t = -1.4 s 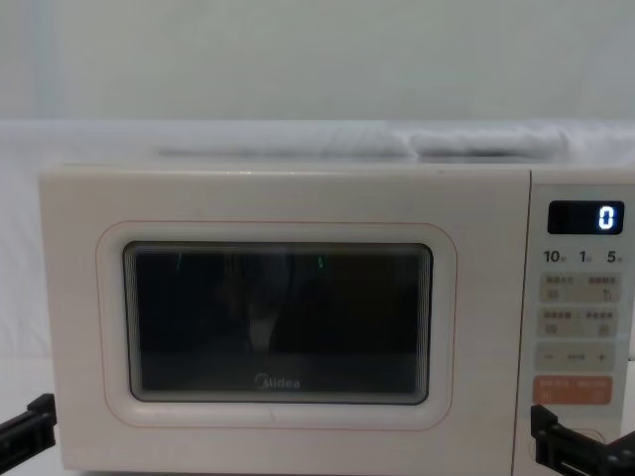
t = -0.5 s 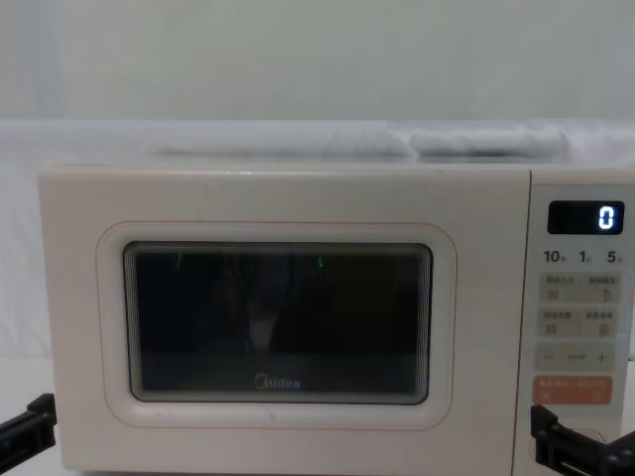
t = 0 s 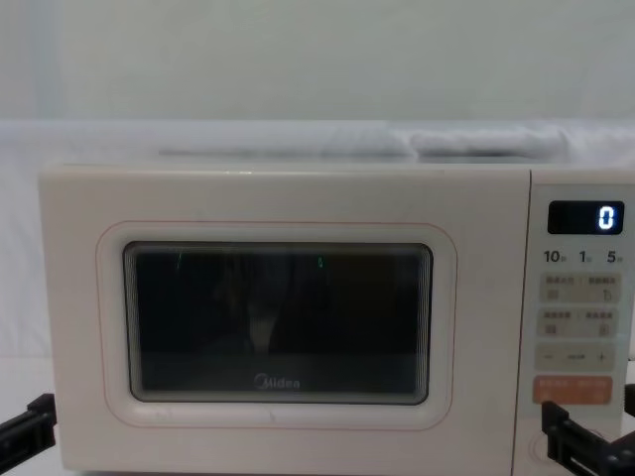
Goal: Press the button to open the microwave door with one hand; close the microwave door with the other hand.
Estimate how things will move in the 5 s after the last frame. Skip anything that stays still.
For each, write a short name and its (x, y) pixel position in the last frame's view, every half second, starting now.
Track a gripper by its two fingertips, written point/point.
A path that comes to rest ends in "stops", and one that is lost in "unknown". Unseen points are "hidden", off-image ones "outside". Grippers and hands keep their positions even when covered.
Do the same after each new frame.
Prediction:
right gripper: (551, 415)/(633, 398) (568, 413)/(622, 403) (586, 411)/(611, 408) (593, 409)/(605, 408) (589, 404)/(602, 402) (586, 404)/(599, 402) (580, 420)/(592, 418) (572, 447)/(584, 445) (573, 454)/(584, 452) (574, 447)/(586, 445) (572, 448)/(584, 446)

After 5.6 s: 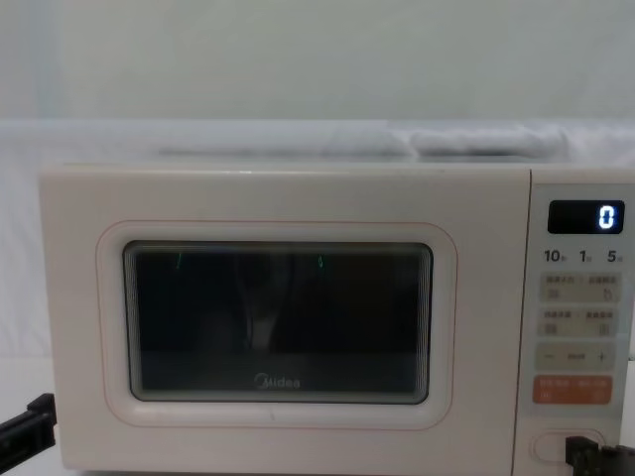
cream microwave door: (285, 320) (285, 320) (285, 320) (281, 320) (274, 321) (249, 328) (196, 337) (122, 347) (138, 344) (144, 343) (144, 343)
right gripper: (571, 450)/(583, 448) (570, 443)/(582, 441) (567, 447)/(578, 445) (560, 444)/(572, 442) (547, 444)/(559, 442) (539, 447)/(551, 444) (544, 442)/(556, 439) (560, 430)/(571, 428) (599, 390)/(610, 388) outside outside

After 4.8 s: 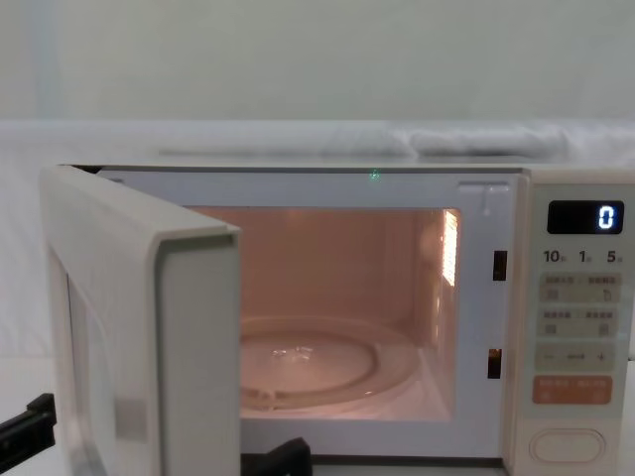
left gripper: (0, 385)/(47, 408) (0, 385)/(47, 408) (0, 385)/(47, 408) (0, 385)/(47, 408) (0, 385)/(47, 408) (0, 385)/(47, 408) (0, 385)/(47, 408) (0, 385)/(47, 408) (0, 386)/(37, 407) (0, 392)/(19, 406) (0, 402)/(0, 407)

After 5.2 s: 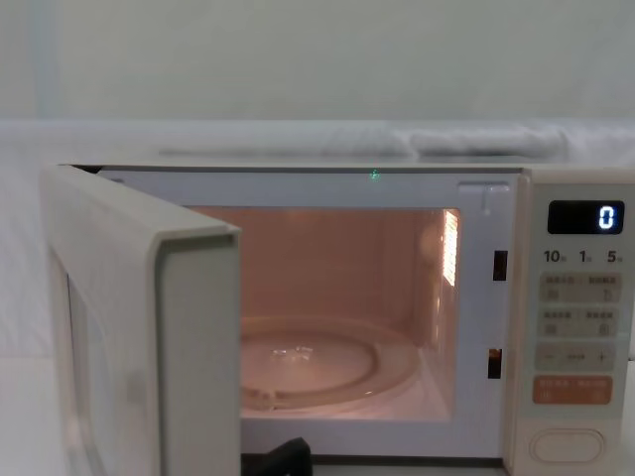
cream microwave door: (144, 343) (144, 343) (144, 343) (144, 343) (177, 339) (245, 332) (284, 327) (294, 324) (292, 322) (289, 321) (285, 318)
left gripper: outside outside outside outside (121, 259)/(134, 265) (294, 247)/(307, 253) (436, 226)/(448, 231) (491, 217)/(504, 221) (476, 210)/(488, 212) (487, 211)/(498, 214) (480, 200)/(491, 202)

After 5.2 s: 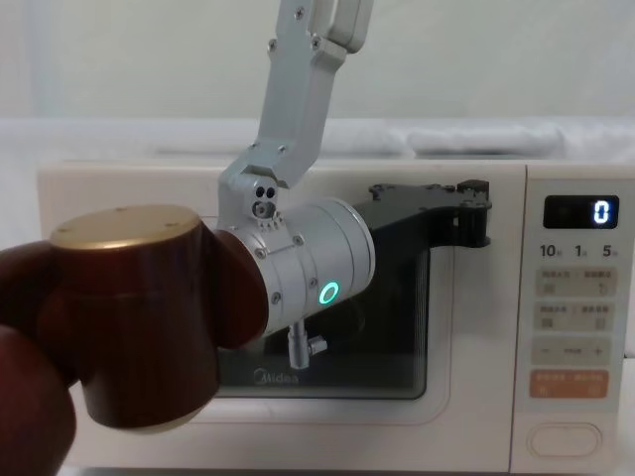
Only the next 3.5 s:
left gripper: (473, 192)/(484, 194) (464, 238)/(476, 241) (290, 299)/(302, 302) (99, 288)/(111, 292) outside outside outside outside

